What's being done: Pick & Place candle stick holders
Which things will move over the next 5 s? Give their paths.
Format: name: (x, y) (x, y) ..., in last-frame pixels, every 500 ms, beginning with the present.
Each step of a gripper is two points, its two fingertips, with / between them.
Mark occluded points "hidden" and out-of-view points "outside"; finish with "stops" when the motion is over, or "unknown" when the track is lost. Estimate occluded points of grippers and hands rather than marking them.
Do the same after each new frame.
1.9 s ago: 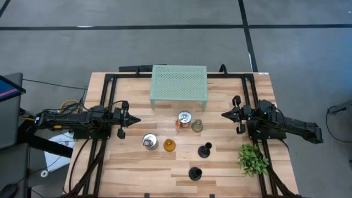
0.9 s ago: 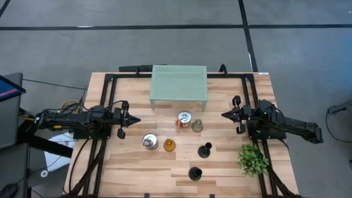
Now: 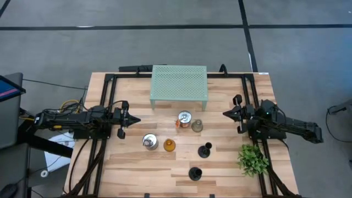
robot's right gripper: (223, 113)/(223, 113) (225, 109)/(225, 109) (223, 106)/(223, 106) (216, 118)/(216, 118) (214, 132)/(214, 132) (209, 142)/(209, 142) (208, 148)/(208, 148) (208, 149)/(209, 146) (206, 154)/(206, 150) stops

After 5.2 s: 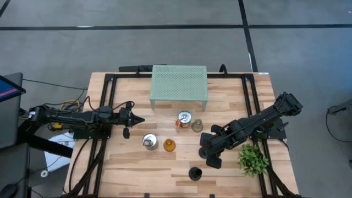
black metal candlestick holder: (206, 151) (206, 151) (206, 151) (206, 151) (205, 151) (205, 151) (206, 153) (205, 142) (202, 120) (203, 81) (202, 65)
robot's right gripper: (208, 153)/(208, 150) (208, 152)/(208, 150) (209, 150)/(209, 149) (209, 148)/(209, 148) (209, 150)/(209, 150) (209, 150)/(209, 148) (211, 146)/(211, 146) (214, 134)/(214, 134) (212, 114)/(212, 114) (214, 78)/(214, 78) (211, 61)/(211, 61)

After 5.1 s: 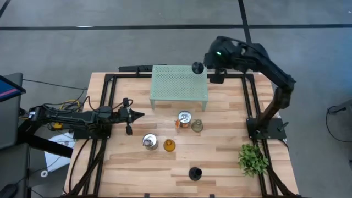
black metal candlestick holder: (202, 64) (200, 65) (201, 71) (201, 74) (200, 76) (201, 74) stops
robot's right gripper: (210, 60)/(210, 60) (206, 58)/(206, 58) (208, 63)/(208, 63) (208, 66)/(208, 66) (208, 66)/(208, 66) (209, 63)/(209, 63) (206, 64)/(206, 64) (205, 65)/(205, 62) (204, 65)/(204, 61) (207, 66)/(208, 62) (208, 85)/(208, 81)

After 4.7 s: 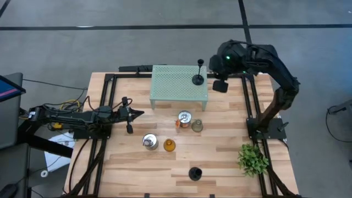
robot's right gripper: (210, 73)/(211, 68) (207, 88)/(207, 84) (205, 89)/(205, 86) (214, 102)/(214, 101) (212, 117)/(212, 117) (204, 128)/(204, 128) (202, 127)/(202, 127) (199, 127)/(199, 125) (200, 127)/(200, 123) (196, 127)/(196, 124) (198, 126)/(198, 126)

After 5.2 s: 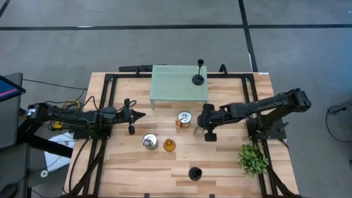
grey glass candle holder: (200, 130) (196, 123) (186, 97) (177, 82) (177, 77) (179, 75) stops
robot's right gripper: (200, 125)/(200, 125) (197, 116)/(197, 116) (190, 93)/(190, 93) (178, 75)/(178, 75) (178, 69)/(178, 69) (180, 66)/(180, 66) (180, 68)/(180, 68) stops

